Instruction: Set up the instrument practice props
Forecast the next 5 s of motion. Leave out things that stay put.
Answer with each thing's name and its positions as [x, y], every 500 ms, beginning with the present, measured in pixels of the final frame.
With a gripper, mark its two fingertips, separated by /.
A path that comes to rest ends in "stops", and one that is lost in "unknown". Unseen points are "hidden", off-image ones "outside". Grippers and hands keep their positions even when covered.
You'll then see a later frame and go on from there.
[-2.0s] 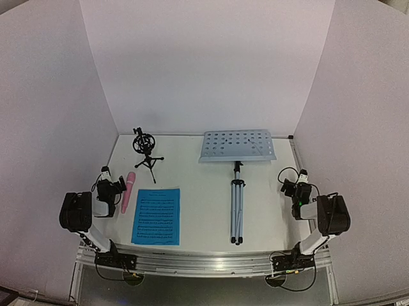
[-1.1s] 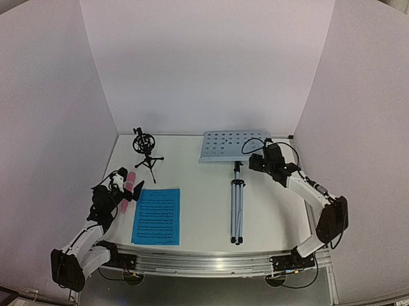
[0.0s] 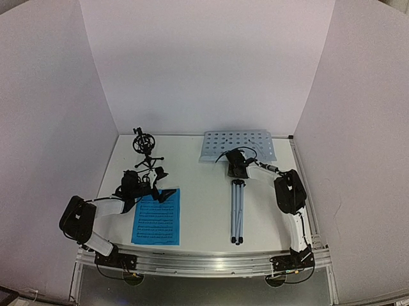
light blue music stand: [238, 166] [238, 166] [238, 165] [238, 163] [236, 157] [222, 127] [219, 104] [216, 100] [220, 98] [226, 99] [227, 105]
left gripper: [176, 189]/[169, 173] [176, 188]/[167, 173] [176, 186]/[167, 170] [177, 183]/[167, 167] [179, 180]/[170, 165] [193, 174]/[185, 159] [207, 161]/[201, 147] [215, 155]/[210, 145] [219, 153]/[215, 146] [221, 150]/[218, 147] [221, 154]/[219, 152]
right gripper: [231, 176]/[242, 175] [236, 181]/[242, 181] [235, 180]/[241, 180] [233, 179]/[240, 180] [231, 175]/[237, 175] [220, 154]/[226, 153] [217, 140]/[223, 139] [214, 138]/[220, 136] [215, 137]/[221, 136] [217, 138]/[223, 137] [218, 144]/[224, 143]

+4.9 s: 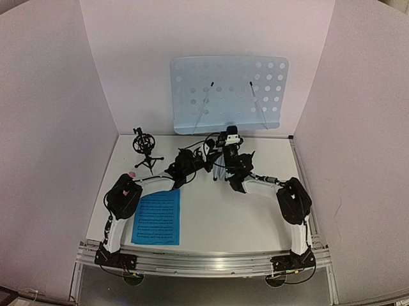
light blue music stand: [228, 103] [223, 112] [220, 113] [220, 113] [217, 113] [221, 113] [225, 113] [223, 113] [222, 117] [224, 125] [225, 131]
left gripper: [222, 152]/[219, 150] [220, 161]/[217, 158] [218, 163]/[215, 161] [217, 164]/[215, 161] [216, 163]/[215, 162] [215, 163]/[214, 162] [214, 164]/[213, 162] [213, 167]/[211, 166] [211, 175]/[210, 173] [209, 183]/[208, 181] [208, 188]/[207, 186]
right gripper: [218, 142]/[224, 141] [216, 151]/[222, 149] [215, 154]/[221, 152] [216, 156]/[223, 153] [220, 158]/[228, 157] [220, 160]/[226, 159] [218, 161]/[222, 158] [219, 163]/[221, 162] [221, 172]/[222, 170] [221, 180]/[223, 178] [223, 186]/[225, 184]

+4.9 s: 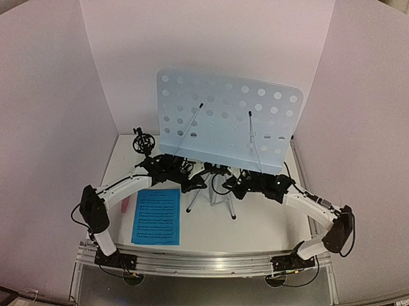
light blue music stand: [225, 130] [224, 135] [225, 139] [220, 137] [211, 129] [214, 131] stops
left gripper: [207, 187]/[206, 185] [209, 191]/[208, 189] [209, 193]/[207, 191] [205, 190]/[204, 189] [201, 186]/[200, 184] [201, 187]/[201, 185] [201, 186]/[200, 184] [201, 184]/[200, 182] [203, 185]/[199, 178] [203, 188]/[201, 183] [202, 194]/[201, 190]
right gripper: [222, 185]/[224, 183] [226, 189]/[228, 187] [226, 192]/[228, 189] [230, 193]/[234, 189] [237, 195]/[242, 188] [220, 193]/[228, 186] [217, 193]/[223, 187] [215, 192]/[218, 188] [215, 192]/[218, 188] [215, 192]/[218, 188] [220, 198]/[224, 193]

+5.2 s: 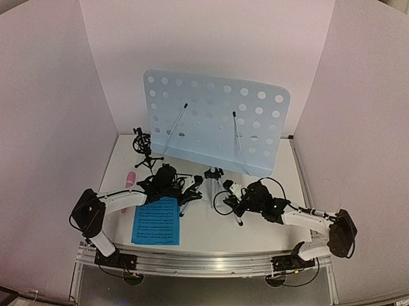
light blue music stand: [214, 132] [222, 135] stops
left gripper: [202, 197]/[201, 193] [203, 198]/[203, 194] [202, 197]/[199, 186] [211, 174]/[207, 170] [221, 169]/[217, 166] [221, 170]/[219, 167] stops
right gripper: [223, 201]/[226, 196] [224, 201]/[228, 197] [226, 200]/[229, 196] [225, 199]/[228, 195] [225, 198]/[228, 194] [225, 198]/[228, 194] [236, 196]/[244, 188] [248, 171]/[254, 163] [242, 163]/[246, 155] [226, 170]/[230, 163] [224, 171]/[227, 165]

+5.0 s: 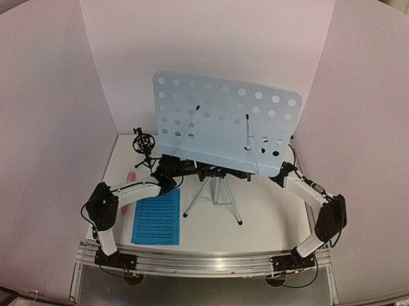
right gripper: [224, 171]/[227, 165] [226, 172]/[228, 167] [232, 175]/[235, 162] [248, 166]/[252, 153] [244, 171]/[248, 157] [230, 179]/[232, 164] [224, 173]/[226, 164] [225, 172]/[227, 167] [227, 174]/[229, 168] [222, 172]/[224, 166] [222, 173]/[225, 166]

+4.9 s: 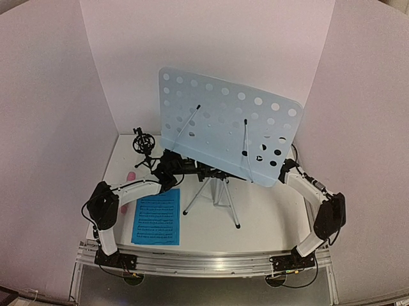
right gripper: [222, 173]/[224, 166] [224, 175]/[227, 165] [235, 175]/[238, 161] [255, 172]/[258, 158] [234, 176]/[237, 161] [224, 172]/[227, 162] [222, 170]/[225, 164] stops

